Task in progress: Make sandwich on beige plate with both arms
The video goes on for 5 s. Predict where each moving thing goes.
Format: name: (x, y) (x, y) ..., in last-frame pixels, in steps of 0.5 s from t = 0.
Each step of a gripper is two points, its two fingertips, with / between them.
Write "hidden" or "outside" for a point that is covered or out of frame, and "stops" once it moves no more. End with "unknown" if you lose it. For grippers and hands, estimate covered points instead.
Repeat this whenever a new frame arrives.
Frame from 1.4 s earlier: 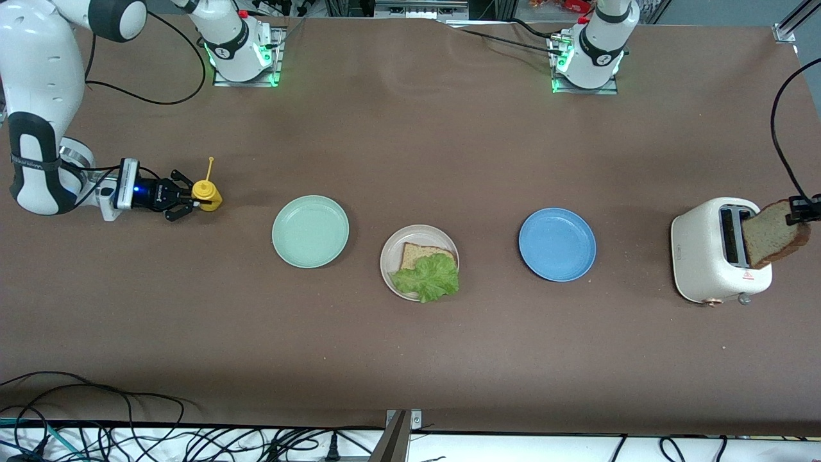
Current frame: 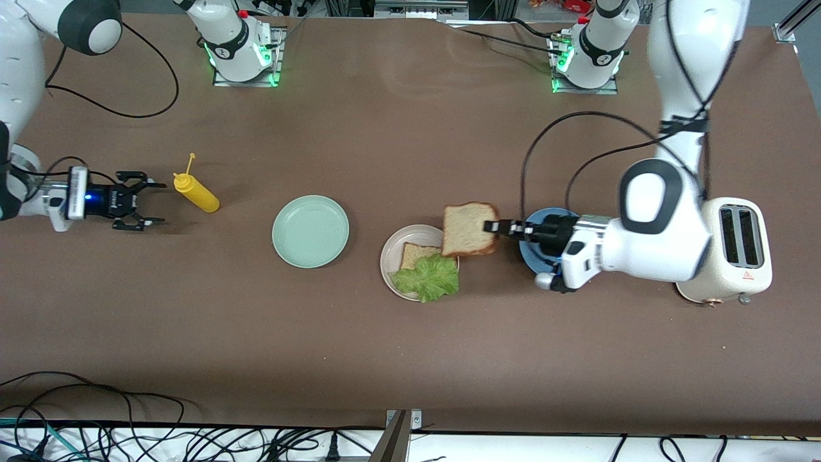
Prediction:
toasted bread slice: (471, 230) (423, 254) (418, 263) stops
robot's left gripper: (483, 225)/(485, 226) (436, 248)/(438, 248) (429, 257)/(431, 257) (424, 258)/(429, 258) (465, 265)/(489, 270) (524, 271)/(551, 278) (590, 258)/(623, 266) (654, 229)/(696, 227) (665, 219)/(708, 215) (684, 221)/(730, 216) (684, 197)/(730, 194)
robot's right gripper: (163, 218)/(165, 186) (117, 222)/(117, 190) (79, 226)/(91, 197) (73, 231)/(93, 207) (67, 218)/(104, 207) (66, 199)/(110, 202) (70, 188)/(114, 193) (76, 184)/(121, 189) stops

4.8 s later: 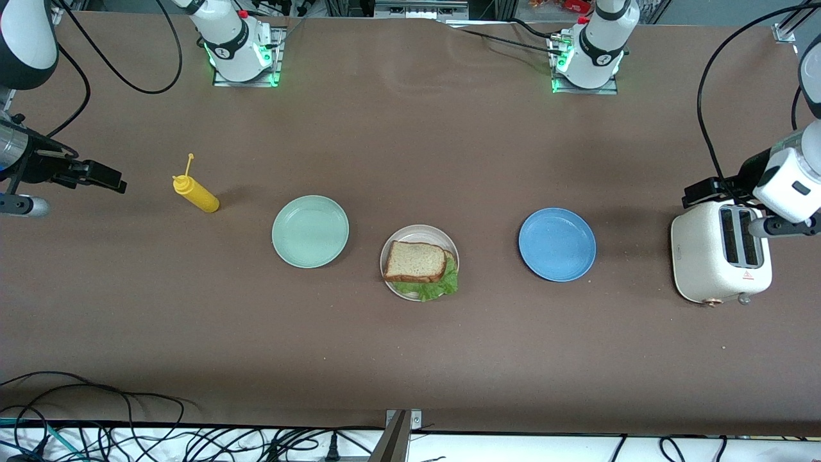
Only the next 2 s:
robot's left gripper: (685, 203)/(731, 199) (691, 192)/(738, 189) (683, 186)/(731, 184) (695, 185)/(745, 183) (677, 186)/(726, 185)

